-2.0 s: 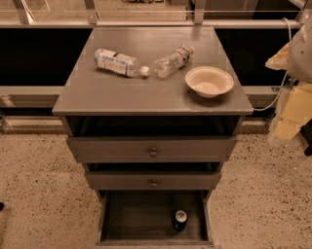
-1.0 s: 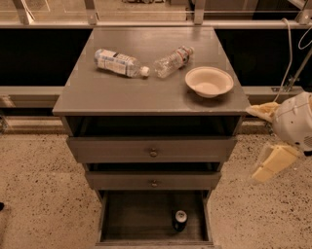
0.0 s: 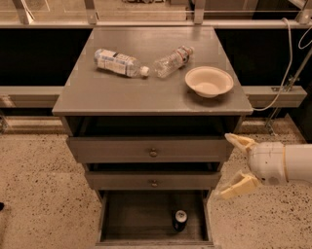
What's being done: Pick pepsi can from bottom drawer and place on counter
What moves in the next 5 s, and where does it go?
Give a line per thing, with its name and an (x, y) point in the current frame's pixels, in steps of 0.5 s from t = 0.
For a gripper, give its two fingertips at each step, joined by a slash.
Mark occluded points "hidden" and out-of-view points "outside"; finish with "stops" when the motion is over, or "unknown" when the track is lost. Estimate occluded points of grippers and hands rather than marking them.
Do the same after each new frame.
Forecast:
robot gripper: (226, 135)/(216, 196) (224, 143)/(211, 202) (222, 151)/(206, 208) (213, 161)/(198, 218) (208, 164)/(195, 220) (200, 170)/(187, 222) (193, 178)/(181, 226) (191, 187)/(181, 233) (190, 194)/(181, 238) (188, 200)/(178, 241) (187, 201)/(176, 240)

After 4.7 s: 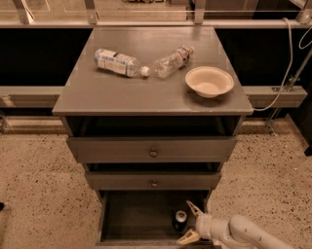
blue Pepsi can: (180, 221) (180, 221) (180, 221) (180, 220) (180, 219) (182, 215) (189, 205) (202, 188) (205, 176) (203, 165) (200, 154)
robot gripper: (187, 201)/(177, 242) (187, 201)/(175, 240) (187, 202)/(175, 233) (185, 203)/(174, 226) (182, 205)/(173, 222) (182, 202)/(175, 216) (189, 192)/(182, 208) (201, 174)/(196, 195) (203, 161)/(200, 184) (199, 150)/(198, 174) (195, 139)/(197, 165)

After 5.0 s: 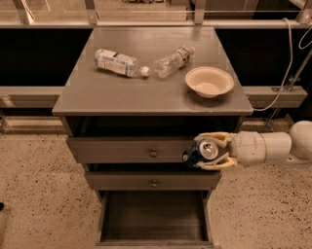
blue Pepsi can: (200, 154) (190, 156) (189, 148) (189, 133) (191, 124) (187, 120) (175, 111) (166, 91) (166, 77) (166, 70) (168, 76)
robot gripper: (195, 139)/(197, 165) (182, 141)/(186, 169) (180, 134)/(186, 161) (180, 117)/(187, 143) (182, 107)/(188, 133) (178, 102)/(184, 128) (164, 93)/(172, 120) (154, 71)/(160, 96) (158, 56)/(159, 77) (161, 49)/(159, 67) (161, 56)/(160, 73)

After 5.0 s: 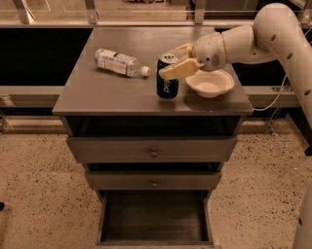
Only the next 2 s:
robot gripper: (161, 56)/(160, 73) (159, 59)/(158, 76) (158, 59)/(158, 80) (160, 55)/(160, 84) (166, 43)/(167, 87)

